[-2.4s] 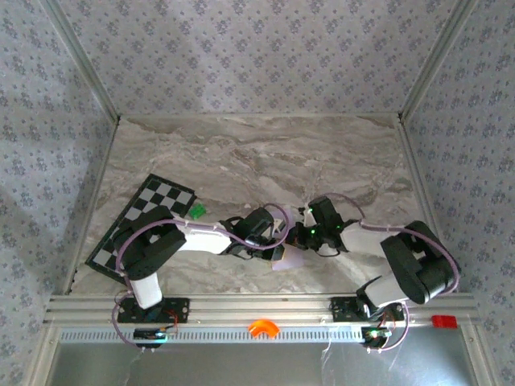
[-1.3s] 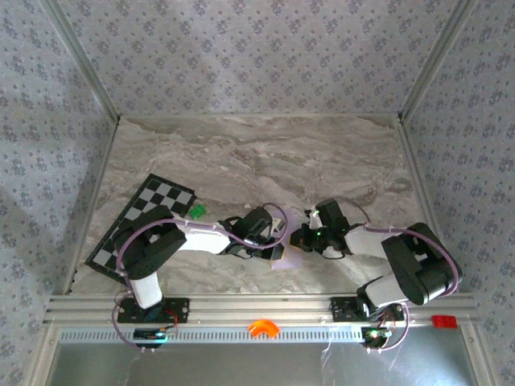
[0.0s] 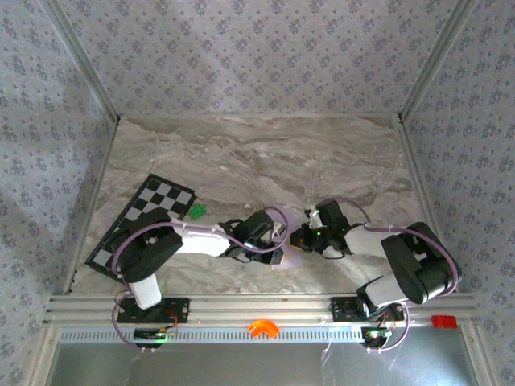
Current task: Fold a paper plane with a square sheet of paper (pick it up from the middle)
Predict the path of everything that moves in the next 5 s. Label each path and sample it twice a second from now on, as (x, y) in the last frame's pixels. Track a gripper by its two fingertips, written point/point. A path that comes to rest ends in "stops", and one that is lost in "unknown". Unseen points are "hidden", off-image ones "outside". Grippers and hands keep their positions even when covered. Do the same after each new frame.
robot's left gripper: (281, 259)/(281, 259) (276, 261)/(276, 261) (278, 241)/(278, 241) (277, 245)/(277, 245) (277, 245)/(277, 245) (277, 245)/(278, 245) (277, 245)/(277, 245) (277, 246)/(277, 246) (272, 241)/(275, 241) (231, 221)/(240, 220) (197, 222)/(209, 218)
robot's right gripper: (290, 243)/(290, 243) (289, 240)/(290, 241) (295, 241)/(302, 245) (293, 258)/(301, 262) (286, 246)/(296, 252) (287, 233)/(295, 240) (290, 233)/(294, 237) (289, 234)/(292, 236) (290, 230)/(291, 231) (292, 212)/(292, 212) (304, 213)/(305, 213)

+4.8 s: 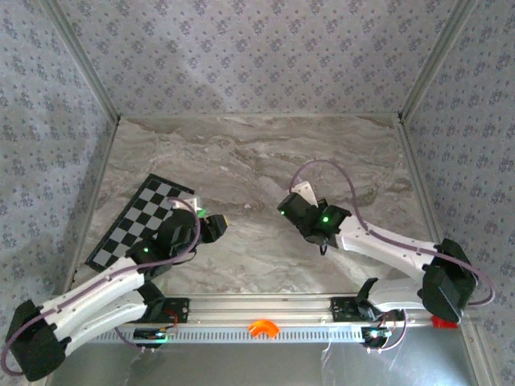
robot's left gripper: (212, 220)/(223, 218) (185, 224)/(198, 220) (188, 228)/(201, 223) (226, 231)/(234, 229) (239, 233)/(249, 230) (244, 236)/(254, 232) (247, 237)/(256, 233) (251, 235)/(257, 233) (253, 234)/(254, 233) (255, 232)/(255, 232) (258, 229)/(258, 229)
robot's right gripper: (312, 209)/(313, 209) (273, 226)/(274, 226) (249, 229)/(259, 227) (272, 224)/(273, 224) (272, 231)/(273, 232) (274, 230)/(274, 231) (274, 230)/(274, 231) (274, 230)/(275, 231) (271, 228)/(275, 230) (281, 217)/(289, 216) (268, 256)/(276, 245)

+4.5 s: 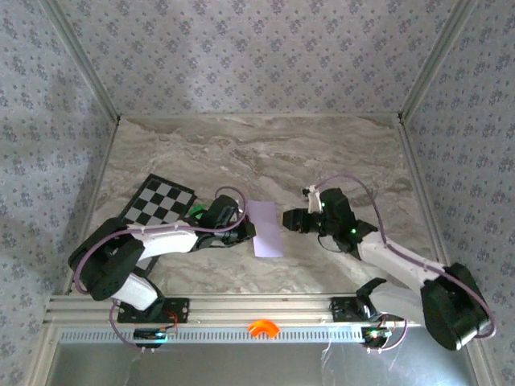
robot's left gripper: (255, 232)/(255, 232) (258, 229)/(258, 229) (259, 230)/(259, 230) (258, 231)/(259, 231) (258, 231)/(258, 231) (257, 231)/(258, 231) (258, 231)/(258, 231) (258, 231)/(258, 231) (252, 232)/(258, 229) (241, 223)/(245, 221) (255, 213)/(256, 212)
robot's right gripper: (282, 217)/(289, 216) (267, 256)/(276, 245) (262, 257)/(271, 244) (261, 251)/(268, 242) (263, 250)/(269, 242) (264, 249)/(269, 244) (264, 249)/(267, 244) (263, 248)/(265, 246) (265, 248)/(265, 248) (262, 246)/(262, 246) (260, 250)/(260, 250)

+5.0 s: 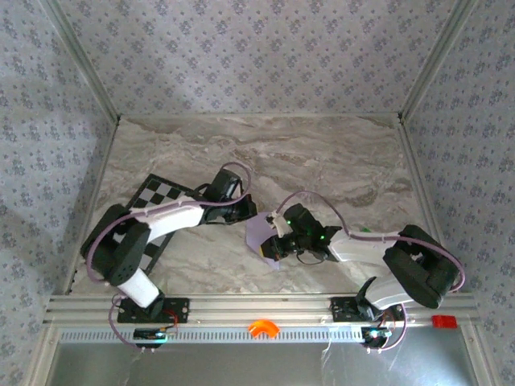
robot's left gripper: (255, 213)/(255, 212) (259, 222)/(259, 222) stops
robot's right gripper: (260, 250)/(260, 250) (263, 249)/(263, 249) (269, 245)/(269, 245) (270, 242)/(270, 242) stops

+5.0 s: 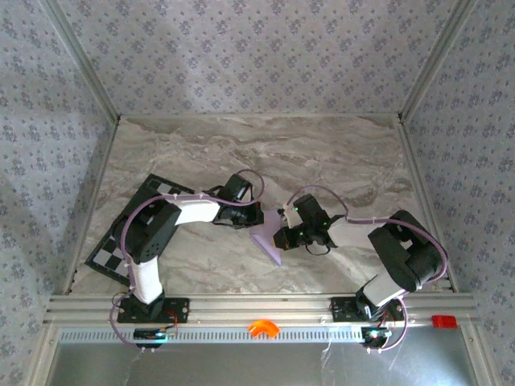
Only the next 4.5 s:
robot's left gripper: (262, 222)/(262, 222) (262, 222)/(262, 222) (257, 218)/(263, 216) (257, 229)/(258, 228) (261, 232)/(261, 232) (259, 238)/(259, 237) (255, 239)/(255, 239) (262, 240)/(263, 240) (260, 241)/(260, 241) (259, 238)/(260, 237)

